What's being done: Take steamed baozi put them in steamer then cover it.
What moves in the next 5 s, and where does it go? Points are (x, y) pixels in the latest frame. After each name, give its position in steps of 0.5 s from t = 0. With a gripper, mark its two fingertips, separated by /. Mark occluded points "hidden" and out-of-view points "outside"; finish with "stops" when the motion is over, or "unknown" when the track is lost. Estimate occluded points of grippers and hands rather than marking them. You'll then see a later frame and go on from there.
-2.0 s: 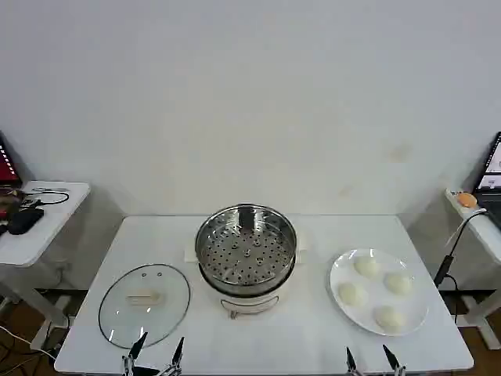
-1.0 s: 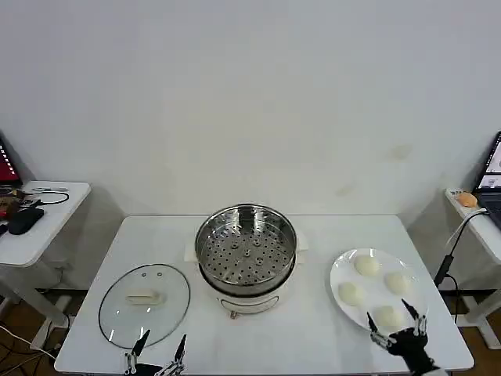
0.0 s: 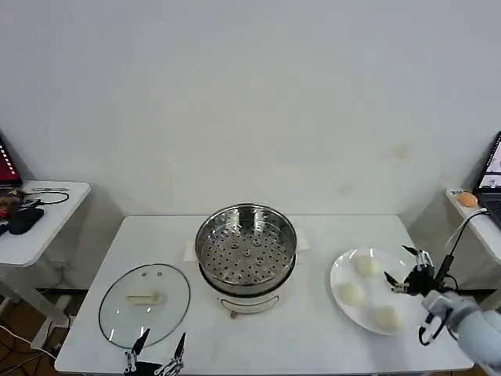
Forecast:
robot's left gripper: (151, 326)/(182, 329) (154, 325)/(184, 328) (153, 324)/(184, 327) (151, 324)/(182, 327) (149, 324)/(180, 325) (148, 322)/(179, 323) stops
robot's right gripper: (384, 267)/(396, 243) (389, 270)/(396, 245) (377, 278)/(380, 253) (371, 275)/(370, 250) (375, 273)/(370, 250) (373, 273)/(366, 251) (369, 275)/(362, 254) (368, 276)/(361, 255) (368, 277)/(362, 259) (368, 277)/(363, 260) (372, 271)/(366, 254)

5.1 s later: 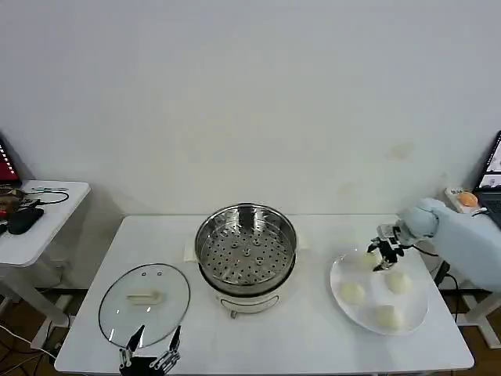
white baozi: (369, 261) (365, 248) (343, 226) (311, 207) (276, 204) (252, 211) (248, 221) (248, 228) (249, 233) stops
robot's right gripper: (372, 269)/(366, 252) (360, 255)/(351, 237) (339, 232)/(328, 214) (307, 214)/(293, 198) (275, 214)/(258, 201) (257, 222)/(238, 212) (257, 230)/(238, 224) (258, 238)/(239, 234) (260, 239)/(236, 233) (264, 229)/(242, 218) (284, 227)/(266, 208)

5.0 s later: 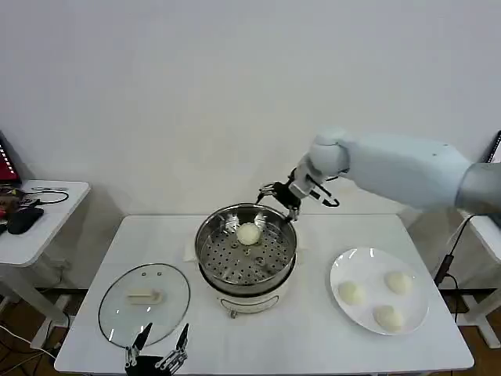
white baozi: (351, 293) (351, 293) (351, 293) (351, 293) (351, 293) (351, 293) (351, 293) (350, 292) (349, 282) (335, 248) (307, 225)
robot's right gripper: (284, 227)/(266, 208) (320, 242)/(305, 219) (346, 263)/(334, 238) (354, 281)/(343, 257) (358, 295)/(347, 271) (358, 305)/(347, 281) (355, 307)/(345, 287) (355, 306)/(346, 288) (353, 289)/(343, 271) (337, 249)/(325, 230) (305, 237)/(293, 218)

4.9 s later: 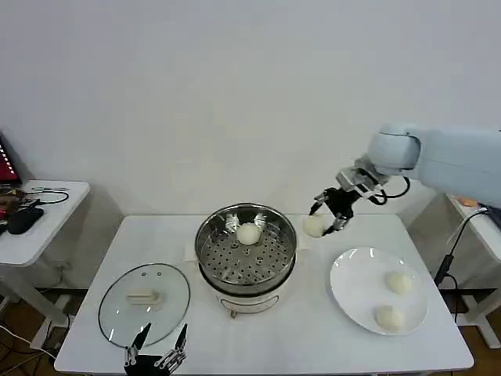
white baozi: (315, 226) (276, 222) (250, 231) (228, 241) (221, 248) stops
robot's right gripper: (313, 238)/(300, 219) (272, 235)/(262, 215) (240, 244)/(234, 225) (225, 254)/(220, 235) (218, 261)/(215, 242) (220, 264)/(216, 240) (229, 257)/(225, 232) (282, 251)/(274, 225) (341, 273)/(329, 246) (369, 290)/(357, 263) (380, 304)/(369, 277)

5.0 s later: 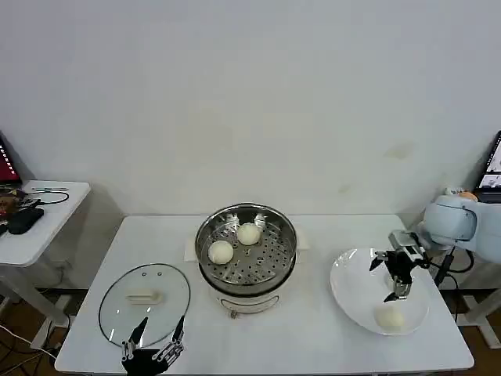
white baozi: (389, 316) (389, 316) (389, 316) (389, 316) (389, 317) (388, 316) (384, 304) (359, 258) (315, 227) (282, 225) (258, 240)
robot's right gripper: (380, 304)/(369, 277) (391, 313)/(379, 286) (395, 320)/(382, 294) (397, 330)/(384, 304) (393, 333)/(383, 312) (391, 333)/(382, 314) (380, 310)/(372, 291) (358, 263)/(348, 245) (314, 230)/(301, 213) (268, 233)/(252, 218) (252, 252)/(233, 241)

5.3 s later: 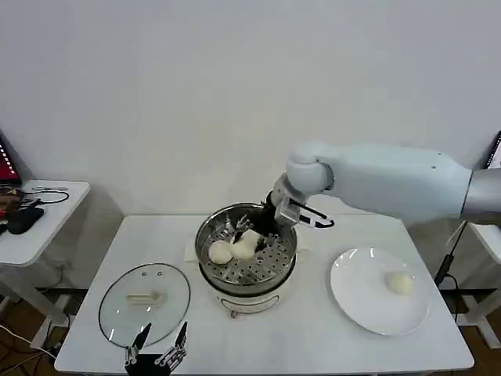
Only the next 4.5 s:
white baozi: (243, 248) (245, 258) (247, 267) stops
robot's right gripper: (254, 259)/(235, 251) (256, 270)/(236, 265) (259, 275)/(238, 270) (263, 270)/(237, 265) (273, 251)/(248, 239) (314, 238)/(295, 215) (362, 255)/(348, 229) (388, 273)/(376, 248) (397, 284)/(385, 259) (404, 293)/(391, 269)

